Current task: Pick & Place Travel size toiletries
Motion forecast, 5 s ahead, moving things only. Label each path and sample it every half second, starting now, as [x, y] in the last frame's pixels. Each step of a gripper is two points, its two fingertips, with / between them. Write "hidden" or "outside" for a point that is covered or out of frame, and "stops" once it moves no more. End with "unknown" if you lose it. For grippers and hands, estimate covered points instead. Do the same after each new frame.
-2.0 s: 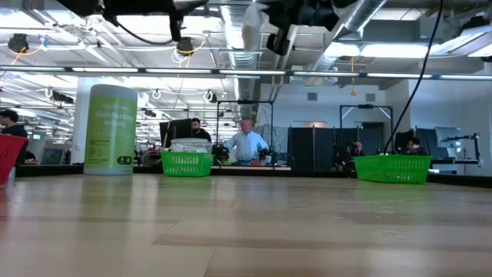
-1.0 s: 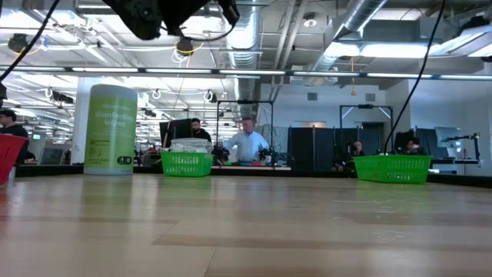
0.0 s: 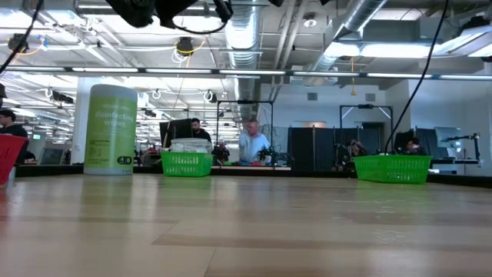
white vanity pack sachet: hidden [231, 15] [207, 113] [190, 132] [182, 143] [186, 145] [181, 152] stops
robot's left gripper: outside outside [209, 94]/[209, 94] [193, 114]/[193, 114] [186, 132]/[186, 132] [192, 132]/[192, 132] [193, 132]/[193, 132] [216, 80]/[218, 78] [225, 43]/[226, 38] [196, 82]/[196, 82] [203, 110]/[203, 110]
robot's right gripper: outside outside outside outside outside outside outside outside outside [280, 1]/[280, 2] outside

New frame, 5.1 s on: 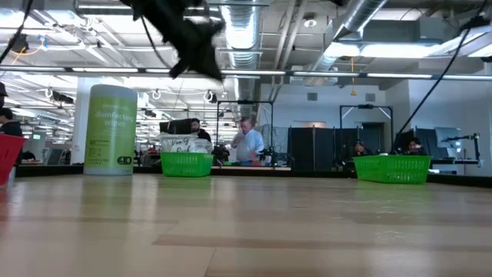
robot's left gripper: [220, 89]/[220, 89] outside [235, 12]/[235, 12] [237, 6]/[237, 6] [237, 4]/[237, 4] [237, 4]/[237, 4] [237, 2]/[237, 2] [237, 3]/[237, 3] [238, 2]/[238, 2] outside outside
robot's right gripper: outside [342, 1]/[342, 1] [382, 16]/[382, 16] [391, 37]/[391, 37] [387, 52]/[387, 52] [391, 64]/[391, 64] [388, 45]/[388, 45] [387, 65]/[387, 65] [390, 63]/[390, 63] [390, 74]/[390, 74] [390, 99]/[390, 99]

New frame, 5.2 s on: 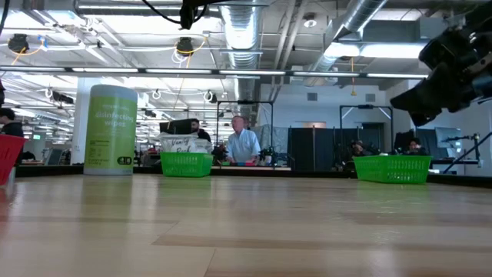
robot's left gripper: outside outside outside outside outside [193, 41]/[193, 41] [151, 66]/[151, 66] [123, 66]/[123, 66] [117, 93]/[117, 93] [92, 152]/[92, 152] [127, 69]/[127, 69]
robot's right gripper: [390, 105]/[390, 105] [385, 90]/[385, 90] [379, 64]/[379, 64] [383, 70]/[383, 70] stops

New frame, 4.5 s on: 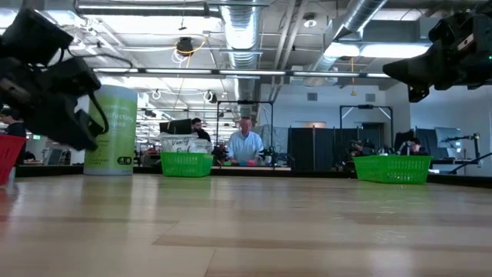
robot's left gripper: [92, 152]/[92, 152] [127, 69]/[127, 69] [129, 65]/[129, 65] [121, 57]/[121, 57] [123, 63]/[123, 63] [125, 77]/[125, 77] [125, 87]/[125, 87] stops

